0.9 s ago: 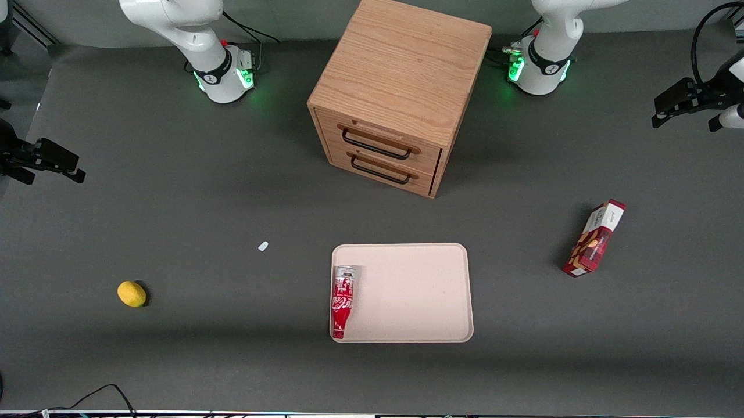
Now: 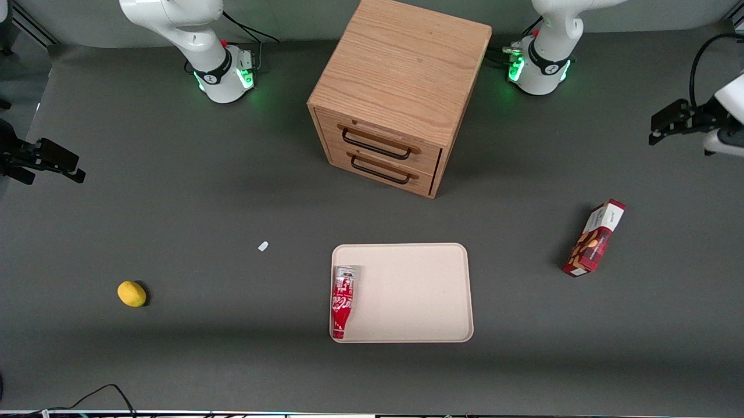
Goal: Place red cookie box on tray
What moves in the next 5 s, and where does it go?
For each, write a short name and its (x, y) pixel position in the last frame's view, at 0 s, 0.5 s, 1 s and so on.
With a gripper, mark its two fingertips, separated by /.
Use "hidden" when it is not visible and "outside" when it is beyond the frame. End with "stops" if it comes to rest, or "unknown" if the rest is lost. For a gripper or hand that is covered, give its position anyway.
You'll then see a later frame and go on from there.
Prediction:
red cookie box: (595, 238) (595, 238) (595, 238) (595, 238) (595, 238) (594, 239) (599, 239) (614, 234) (586, 235) (523, 244) (470, 264)
gripper: (653, 140)/(705, 149) (636, 192)/(680, 209) (610, 221)/(647, 239) (590, 232)/(623, 250) (584, 232)/(615, 249) (594, 239)/(603, 243) (597, 240)/(601, 242) (621, 238)/(626, 240) (608, 235)/(615, 236) (525, 250)/(531, 251) (468, 272)/(473, 272)

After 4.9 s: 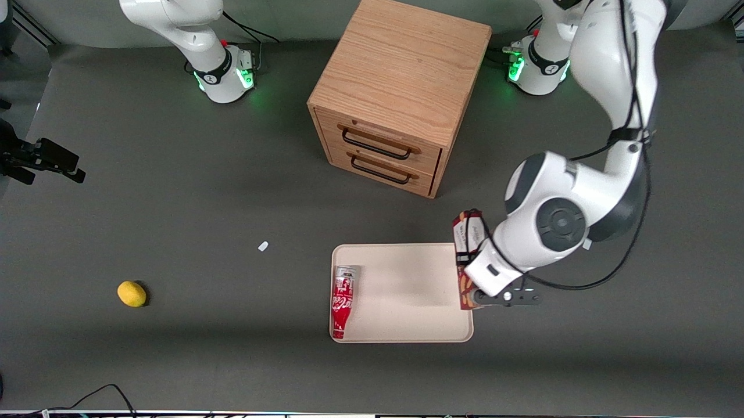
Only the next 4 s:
red cookie box: (472, 260) (461, 278) stops
gripper: (473, 267)/(479, 267) (464, 283)/(469, 283) (463, 286)/(467, 286) (458, 288)/(472, 289) (447, 290)/(481, 290) (457, 297)/(493, 297) (530, 274)/(571, 269) (619, 206)/(669, 204) (645, 157)/(699, 157)

